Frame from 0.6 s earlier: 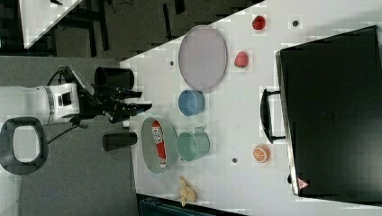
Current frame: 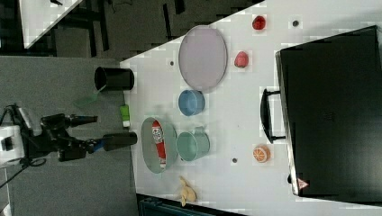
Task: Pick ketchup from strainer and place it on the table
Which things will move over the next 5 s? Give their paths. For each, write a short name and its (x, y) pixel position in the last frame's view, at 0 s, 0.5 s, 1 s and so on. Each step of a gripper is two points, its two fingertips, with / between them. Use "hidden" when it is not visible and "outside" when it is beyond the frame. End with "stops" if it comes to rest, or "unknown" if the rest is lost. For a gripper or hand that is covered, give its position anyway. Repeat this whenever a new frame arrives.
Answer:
red ketchup bottle: (159, 142) (159, 142) (159, 142) (159, 142) (159, 142) (159, 142) (159, 143) (150, 143) (123, 141) (118, 124) (155, 112)
black robot gripper: (105, 142)/(97, 119) (112, 146)/(106, 132) (119, 150)/(114, 146) (133, 149)/(127, 149) (149, 144)/(144, 145) (163, 141)/(157, 142) (163, 140)/(156, 141) (155, 140)/(148, 141) (132, 139)/(123, 140) (129, 121)/(120, 123) (167, 111)/(158, 113)

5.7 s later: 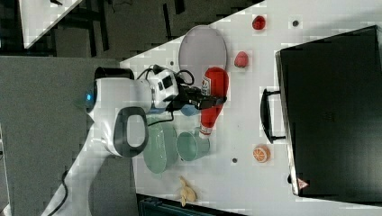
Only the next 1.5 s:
red ketchup bottle: (213, 99) (218, 109) (223, 120) (228, 129)
black robot gripper: (226, 100)/(215, 102) (226, 105)/(217, 107) (226, 110)/(218, 113) (226, 115)/(218, 118)

